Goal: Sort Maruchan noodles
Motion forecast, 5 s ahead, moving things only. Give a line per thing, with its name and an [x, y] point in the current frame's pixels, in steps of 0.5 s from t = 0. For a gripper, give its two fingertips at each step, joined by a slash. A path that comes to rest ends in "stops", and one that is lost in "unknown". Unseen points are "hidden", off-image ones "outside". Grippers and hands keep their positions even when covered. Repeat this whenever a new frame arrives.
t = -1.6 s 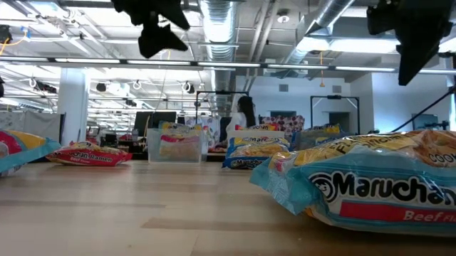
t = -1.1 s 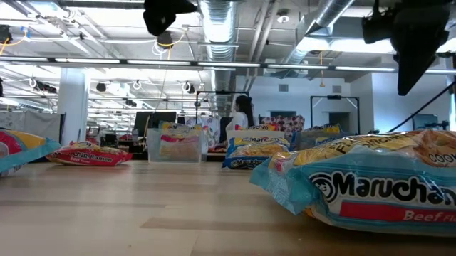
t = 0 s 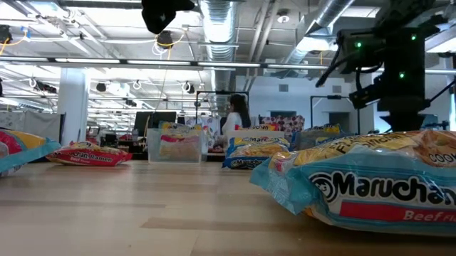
dark blue ramen packet: hidden hidden hidden [378, 129] [336, 100] [322, 101] [321, 114] [320, 127] [320, 133] stops
robot's left gripper: [193, 2]/outside [191, 6]/outside [189, 10]/outside [188, 11]/outside [188, 10]/outside [188, 10]/outside [188, 10]/outside [186, 14]/outside [184, 17]/outside stops
robot's right gripper: [404, 156]/[407, 151] [409, 159]/[410, 158] [406, 149]/[406, 149] [389, 124]/[389, 124] [336, 96]/[336, 95] [321, 96]/[321, 96] [324, 114]/[324, 113] [324, 133]/[324, 132] [325, 141]/[324, 138] [325, 128]/[326, 122] [324, 128]/[324, 127]

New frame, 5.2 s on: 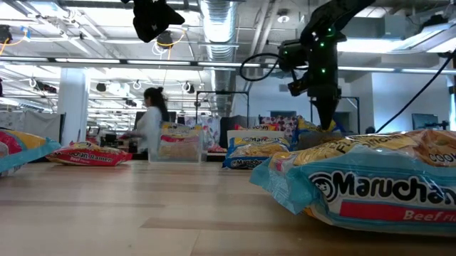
robot's left gripper: [183, 17]/outside [183, 18]/outside [179, 23]/outside [179, 32]/[174, 10] [170, 46]/[167, 27] [113, 32]/[107, 13] [67, 53]/[63, 33] [42, 94]/[35, 75] [32, 115]/[27, 99] [21, 134]/[14, 119] [2, 148]/outside
robot's right gripper: [325, 129]/[326, 129] [328, 142]/[328, 141] [325, 141]/[326, 140] [327, 115]/[329, 115] [324, 104]/[325, 105] [322, 102]/[323, 103] [319, 99]/[319, 100] [318, 98]/[318, 100] [312, 97]/[312, 99] stops

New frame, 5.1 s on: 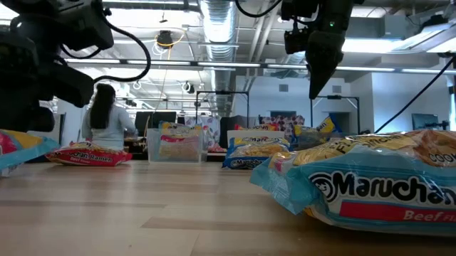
light blue beef ramen packet: [1, 153] [1, 154] [9, 156] [40, 155] [72, 154] [89, 153] [84, 154] [78, 155] [76, 154] [80, 150] [111, 144]
robot's left gripper: [1, 150]/outside outside [13, 143]/[13, 142] [74, 111]/[74, 111] [112, 115]/[112, 115] [126, 138]/[126, 138] [128, 132]/[128, 127] [124, 139]/[122, 122] [102, 169]/[98, 153] [108, 162]/[107, 162] [148, 119]/[148, 119]

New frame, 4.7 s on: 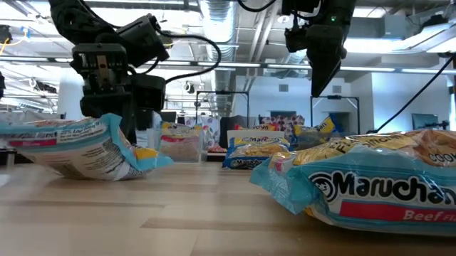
light blue beef ramen packet: [82, 148] [130, 142] [158, 140] [156, 145] [156, 149] [157, 152] [160, 153] [174, 125] [176, 98] [176, 91] [182, 102]
robot's left gripper: [117, 152]/[117, 152] [165, 110]/[165, 110] [165, 118]/[165, 118] [161, 121]/[161, 119] [155, 146]/[158, 139] [156, 151]/[158, 144] [160, 147]/[160, 146] [175, 112]/[175, 112] [174, 82]/[174, 82] [173, 84]/[173, 84] [183, 91]/[183, 91]
robot's right gripper: [313, 95]/[314, 97] [312, 95]/[313, 97] [311, 95]/[312, 97] [312, 95]/[314, 97] [313, 95]/[314, 97] [313, 95]/[314, 97] [312, 95]/[313, 97] [304, 94]/[306, 96] [296, 95]/[299, 97] stops

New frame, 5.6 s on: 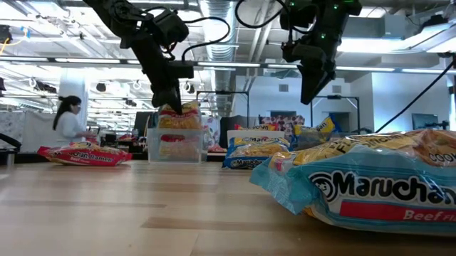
light blue beef ramen packet: [180, 120] [179, 121] [179, 127] [182, 131] [183, 132] [184, 134] [184, 137] [184, 139] stops
robot's left gripper: [181, 111]/[181, 111] [178, 112]/[178, 112] [180, 117]/[180, 117] [184, 122]/[184, 122] [185, 126]/[185, 126] [184, 125]/[184, 125] [187, 131]/[187, 131] [187, 129]/[186, 131] [190, 123]/[186, 130] [188, 118]/[185, 127] [188, 101]/[187, 109]

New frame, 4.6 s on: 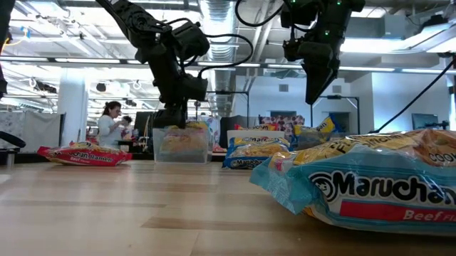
robot's left gripper: [186, 116]/[184, 125] [189, 100]/[188, 108] [191, 99]/[190, 107] [190, 68]/[192, 71] [169, 36]/[172, 31] [153, 5]/outside outside stops
robot's right gripper: [307, 102]/[309, 104] [307, 102]/[309, 103] [307, 102]/[309, 103] [306, 102]/[307, 103] [308, 96]/[309, 101] [350, 78]/[342, 92] [445, 65]/[427, 81] outside outside outside outside

